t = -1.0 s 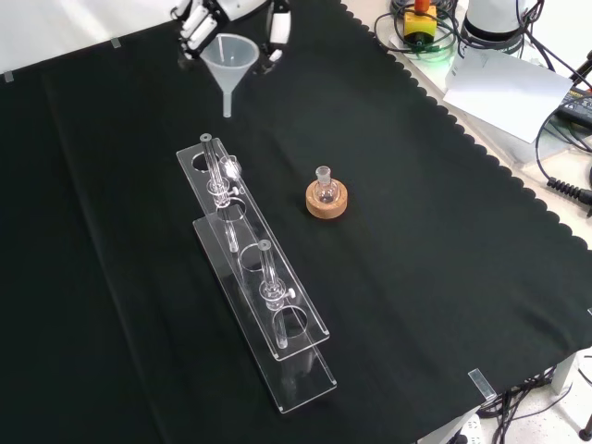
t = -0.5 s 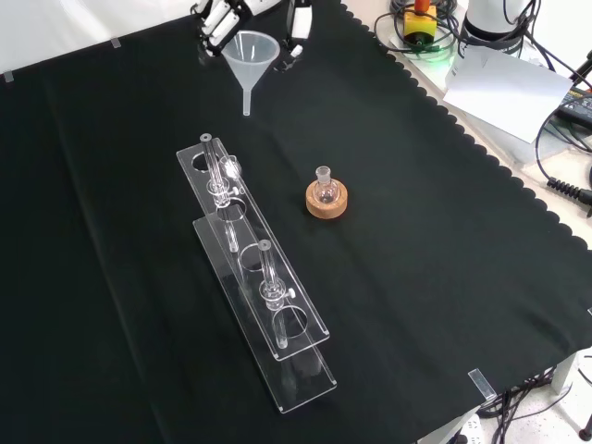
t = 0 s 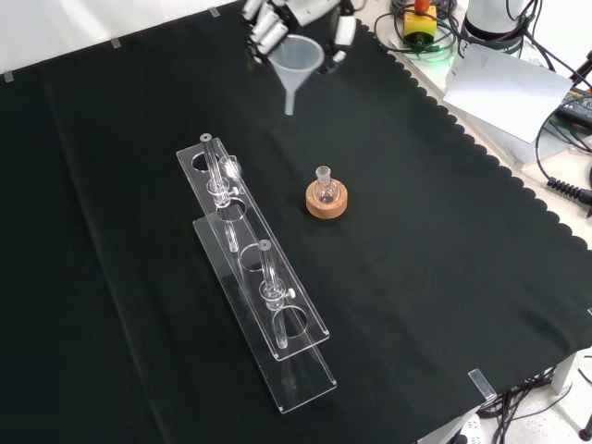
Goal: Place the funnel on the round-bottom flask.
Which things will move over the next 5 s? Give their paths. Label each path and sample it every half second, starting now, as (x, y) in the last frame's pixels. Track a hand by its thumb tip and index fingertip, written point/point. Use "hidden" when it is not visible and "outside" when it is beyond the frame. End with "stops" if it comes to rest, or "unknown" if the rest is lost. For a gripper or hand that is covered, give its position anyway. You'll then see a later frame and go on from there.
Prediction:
translucent plastic funnel: (294, 65) (324, 82) (332, 102) (333, 113) (333, 124) (330, 127) (327, 130) (325, 134) (324, 138) stops
white five-fingered robot hand: (325, 69)/(257, 64) (352, 88)/(290, 86) (360, 108)/(299, 107) (360, 118)/(301, 118) (360, 128)/(302, 130) (356, 133)/(299, 135) (353, 136)/(296, 138) (350, 139)/(293, 142) (350, 142)/(292, 146) stops

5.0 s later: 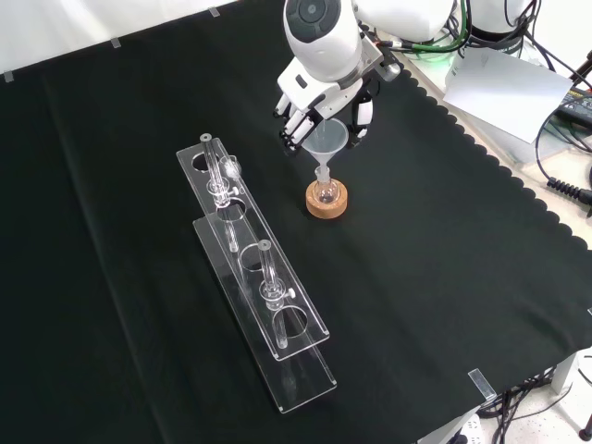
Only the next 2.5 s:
white five-fingered robot hand: (350, 146)/(292, 151) (350, 146)/(292, 151) (353, 148)/(295, 154) (354, 145)/(290, 153) (355, 141)/(290, 148) (367, 139)/(286, 146)

